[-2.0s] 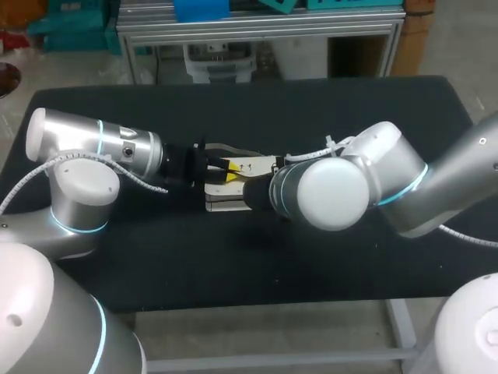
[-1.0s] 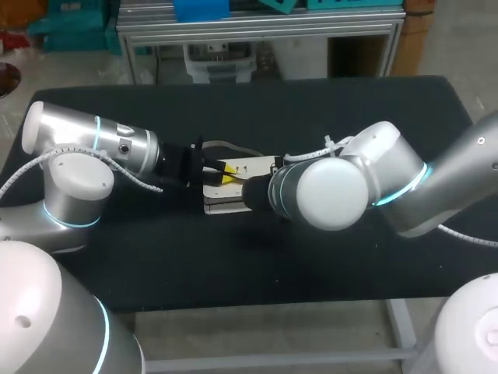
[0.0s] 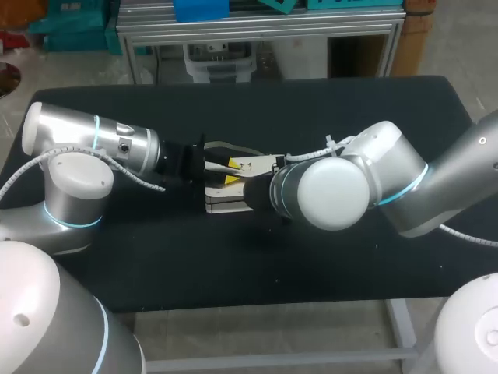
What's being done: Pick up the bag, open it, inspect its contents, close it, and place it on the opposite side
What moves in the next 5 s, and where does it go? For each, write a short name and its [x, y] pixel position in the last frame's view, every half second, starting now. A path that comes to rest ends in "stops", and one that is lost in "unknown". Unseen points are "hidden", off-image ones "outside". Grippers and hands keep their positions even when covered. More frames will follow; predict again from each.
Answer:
robot's left gripper: [234, 172] [229, 172] [219, 166] [213, 163] [205, 161] [202, 157] [198, 154] [210, 155] [206, 157] [203, 164] [205, 166]
robot's right gripper: [274, 187] [274, 187] [273, 187] [271, 180] [282, 164] [287, 145] [290, 142] [293, 131] [300, 131] [306, 132] [307, 137]

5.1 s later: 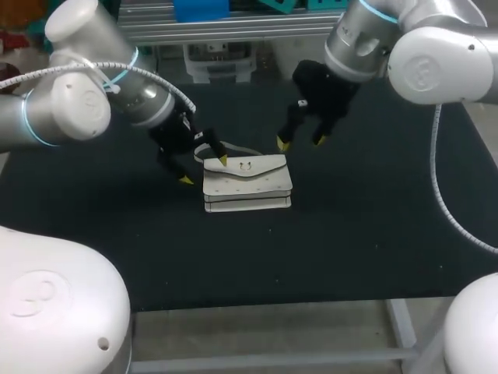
robot's left gripper: [205, 168] [207, 170] [209, 172] [207, 172] [207, 170] [210, 170] [213, 170] [213, 172] [214, 177] [214, 174] [217, 173]
robot's right gripper: [302, 142] [299, 151] [296, 161] [292, 168] [287, 166] stops

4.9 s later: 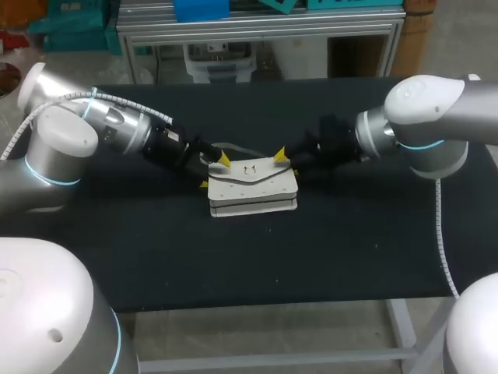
robot's left gripper: [218, 172] [214, 179] [215, 178] [214, 177] [216, 177] [218, 176] [216, 178] [218, 178] [210, 185] [216, 188] [212, 181]
robot's right gripper: [285, 165] [286, 170] [286, 171] [287, 173] [289, 167] [289, 171] [291, 171] [294, 168] [313, 170] [330, 168] [343, 164]

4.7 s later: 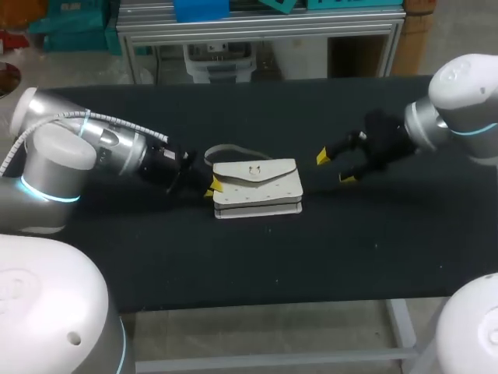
white handbag: [257, 187] [256, 185] [255, 183] [252, 180] [240, 175] [233, 171] [203, 158] [157, 139] [130, 127] [110, 123] [95, 125]
robot's left gripper: [216, 188] [212, 180] [214, 178] [213, 181] [197, 172] [195, 168] [159, 153] [119, 136] [92, 124] [72, 120] [56, 123]
robot's right gripper: [335, 169] [341, 166] [342, 164] [347, 165] [365, 159] [368, 156] [402, 133] [421, 116] [427, 110] [430, 106] [427, 105]

